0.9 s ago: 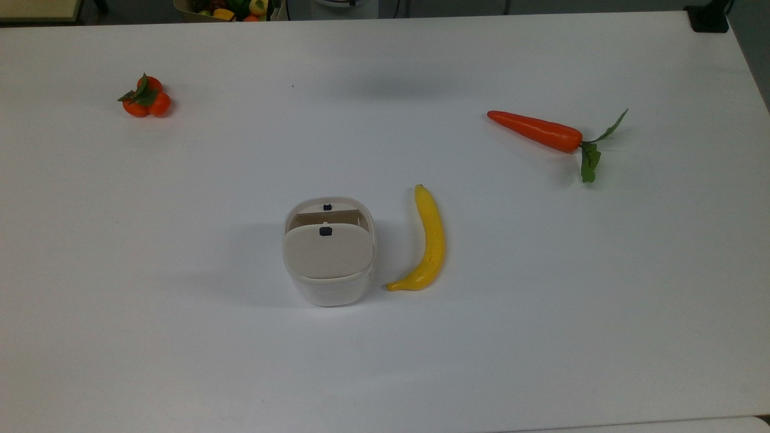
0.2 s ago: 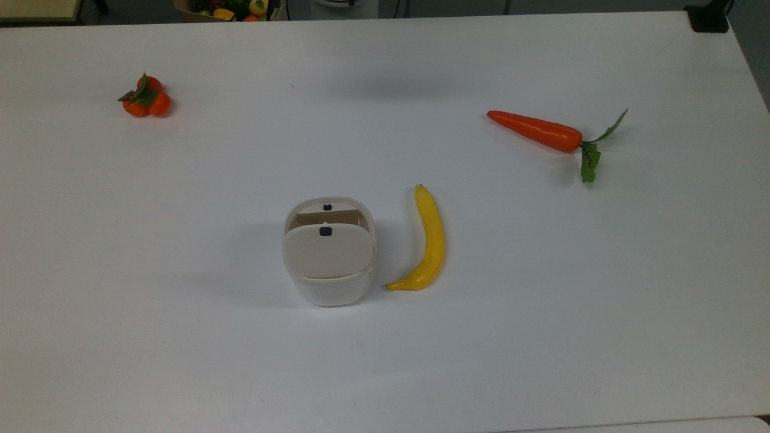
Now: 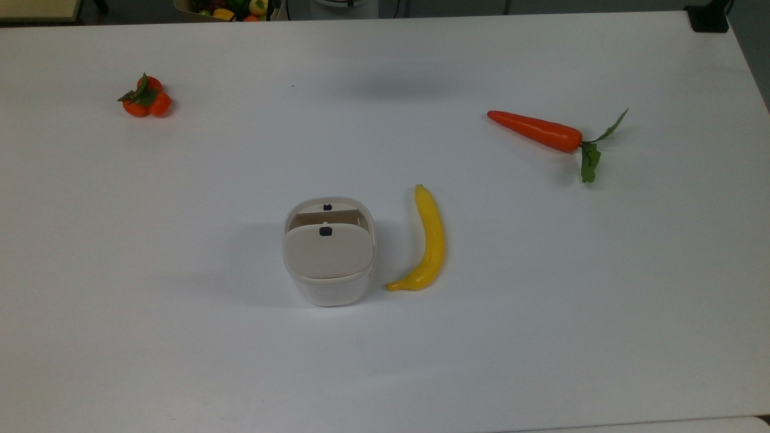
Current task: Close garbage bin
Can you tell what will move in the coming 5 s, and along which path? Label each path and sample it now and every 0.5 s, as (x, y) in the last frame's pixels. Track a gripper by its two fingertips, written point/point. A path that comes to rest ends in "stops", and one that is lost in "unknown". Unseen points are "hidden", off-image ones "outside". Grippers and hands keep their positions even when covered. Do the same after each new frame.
gripper: (281, 6)/(347, 4) (295, 12)/(332, 11) (315, 16)/(320, 15) (318, 37)/(319, 37) (314, 66)/(315, 66) (309, 110)/(310, 110) (303, 162)/(304, 162) (298, 196)/(299, 196) (294, 217)/(295, 217) (294, 242)/(295, 242) (303, 245)/(305, 245)

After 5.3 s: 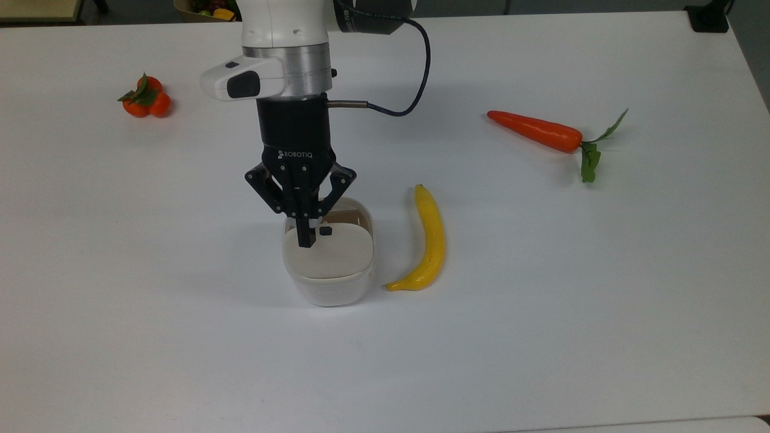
gripper: (306, 246)/(309, 246) (322, 227)/(325, 227) (332, 225)/(334, 225) (329, 225)/(331, 225) (326, 223)/(328, 224) (327, 223)/(329, 223) (327, 223)/(329, 224) (324, 222)/(326, 223) (307, 172)/(315, 173) (287, 92)/(346, 97) (276, 3)/(342, 8)

